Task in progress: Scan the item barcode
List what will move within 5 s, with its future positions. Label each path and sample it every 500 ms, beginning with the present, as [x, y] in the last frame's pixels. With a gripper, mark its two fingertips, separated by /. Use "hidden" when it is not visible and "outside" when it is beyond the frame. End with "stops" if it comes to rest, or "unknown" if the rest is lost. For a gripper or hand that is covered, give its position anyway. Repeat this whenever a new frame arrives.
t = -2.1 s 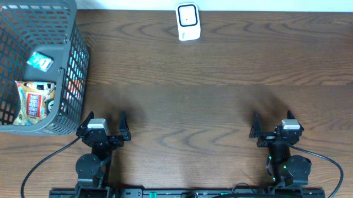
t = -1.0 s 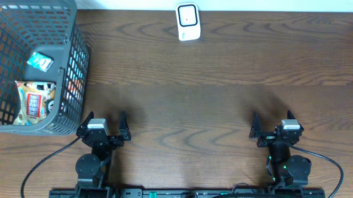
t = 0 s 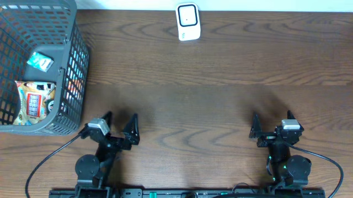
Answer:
yellow snack bag: [34, 103] [34, 103] [34, 103] [34, 103] [34, 103] [34, 103] [34, 103] [35, 102] [40, 97] [42, 93] [42, 93]
robot's left gripper: [112, 113]/[135, 115] [94, 105]/[102, 127] [56, 37]/[82, 33] outside outside [10, 94]/[39, 83] [12, 107]/[41, 96] [23, 112]/[43, 104] [48, 100]/[49, 99] [4, 58]/[11, 50] [17, 90]/[41, 70]

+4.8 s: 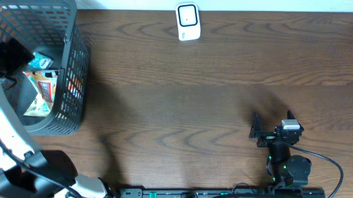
yellow snack bag: [42, 93] [42, 93] [42, 94] [37, 88] [19, 58] [48, 29] [148, 45] [215, 62] [222, 72] [222, 74] [223, 75]
robot's left gripper: [4, 80]/[29, 58] [31, 98]/[53, 81] [46, 102]/[62, 89] [52, 94]/[53, 93] outside outside [188, 28]/[190, 27] [223, 61]/[225, 60] [218, 69]/[234, 61] [202, 45]/[203, 45] [218, 60]/[219, 60]

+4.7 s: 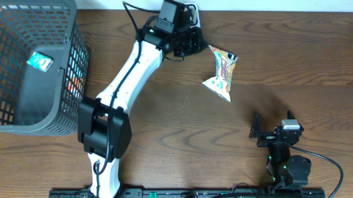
yellow snack bag: [222, 74] [224, 76] [227, 78] [224, 81] [221, 85] [221, 83] [221, 83] [218, 79] stops
robot's left gripper: [206, 46]/[207, 46] [217, 66]/[218, 66] [203, 71]/[204, 72] [222, 57]/[223, 58] [199, 73]/[201, 74] [215, 74]/[224, 76] [194, 93]/[203, 97] [195, 60]/[205, 63] [207, 80]/[221, 83] [186, 37]/[207, 41] [27, 24]/[51, 13]

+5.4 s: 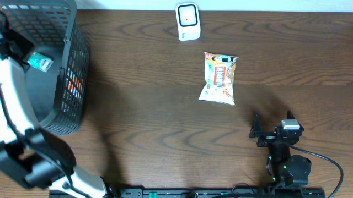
small teal tissue pack: [40, 62] hidden hidden hidden [71, 4] [174, 43] [191, 77] [191, 81] stops
robot's left gripper: [7, 63]/[21, 46] [32, 73]/[42, 57] [42, 69]/[47, 62] [41, 67]/[42, 65] [35, 6]/[37, 4] [169, 49]/[173, 49] [183, 75]/[198, 75] [162, 39]/[189, 38] outside/[24, 8] [13, 57]/[36, 44] [44, 62]/[64, 54]

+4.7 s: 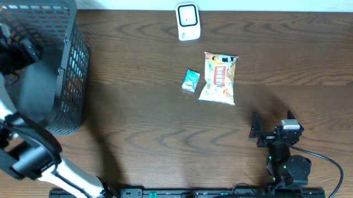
long teal wrapped packet: [76, 63] [76, 63] [75, 63] [74, 63] [54, 55] [44, 26] [119, 46] [170, 74] [170, 82] stops
robot's left gripper: [21, 59]/[43, 48] [51, 57]/[71, 50] [59, 66]/[78, 59] [64, 67]/[74, 65] [50, 49]/[54, 47] [30, 16]/[34, 13] [134, 54]/[139, 53] [165, 74]/[179, 72] [150, 50]/[167, 47] outside/[11, 37] outside/[8, 84]

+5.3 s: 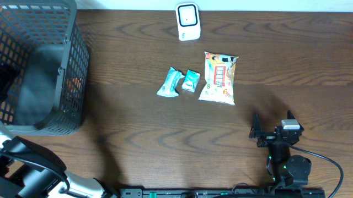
small orange tissue pack: [74, 87] [74, 87] [74, 87] [74, 87] [74, 87] hidden [84, 18] hidden [152, 70] [152, 77] [152, 77]
robot's left gripper: [9, 90]/[20, 70] [42, 77]/[57, 61] [59, 89]/[76, 78] [63, 92]/[80, 85] [69, 88]/[71, 87] [12, 37]/[14, 34] [115, 31]/[117, 30] [148, 56]/[151, 56] [147, 71]/[157, 70] [122, 42]/[148, 35] [5, 56]/[31, 32]

